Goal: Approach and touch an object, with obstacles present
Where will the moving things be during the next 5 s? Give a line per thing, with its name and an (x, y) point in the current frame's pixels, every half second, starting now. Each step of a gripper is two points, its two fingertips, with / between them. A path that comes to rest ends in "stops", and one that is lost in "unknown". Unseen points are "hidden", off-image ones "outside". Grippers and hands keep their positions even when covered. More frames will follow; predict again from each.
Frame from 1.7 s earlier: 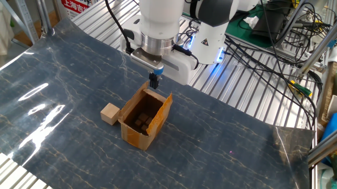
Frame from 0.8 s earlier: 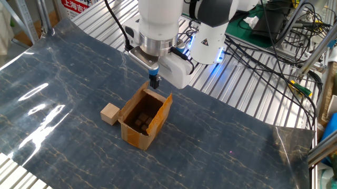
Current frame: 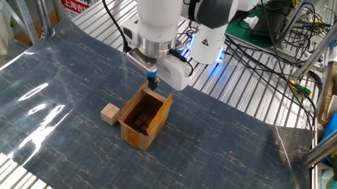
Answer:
gripper: (152, 88)/(152, 88) (149, 90)/(149, 90) (142, 89)/(142, 89) (138, 88)/(138, 88) (138, 89)/(138, 89) (138, 88)/(138, 88) (138, 88)/(138, 88) (138, 88)/(138, 88) (133, 88)/(133, 88) (124, 88)/(124, 88) (118, 92)/(118, 92)

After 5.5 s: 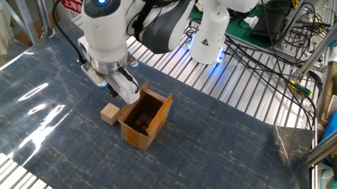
gripper: (115, 94)/(115, 94) (110, 98)/(110, 98) (108, 99)/(108, 99) (108, 100)/(108, 100) (108, 101)/(108, 101) (108, 101)/(108, 101) (108, 98)/(108, 98) (108, 94)/(108, 94) (111, 92)/(111, 92) (114, 90)/(114, 90) (115, 91)/(115, 91)

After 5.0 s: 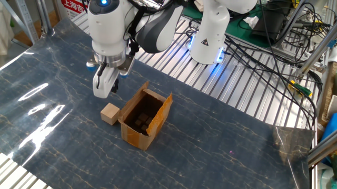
gripper: (115, 91)/(115, 91) (116, 95)/(116, 95) (116, 97)/(116, 97) (116, 101)/(116, 101) (117, 102)/(117, 102) (116, 103)/(116, 103) (115, 105)/(115, 105) (114, 106)/(114, 106) (115, 103)/(115, 103) (115, 94)/(115, 94) (115, 85)/(115, 85)

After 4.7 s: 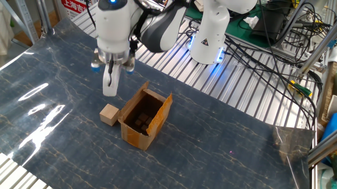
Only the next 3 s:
gripper: (115, 92)/(115, 92) (115, 83)/(115, 83) (116, 79)/(116, 79) (116, 77)/(116, 77) (117, 75)/(117, 75) (126, 74)/(126, 74) (134, 74)/(134, 74)

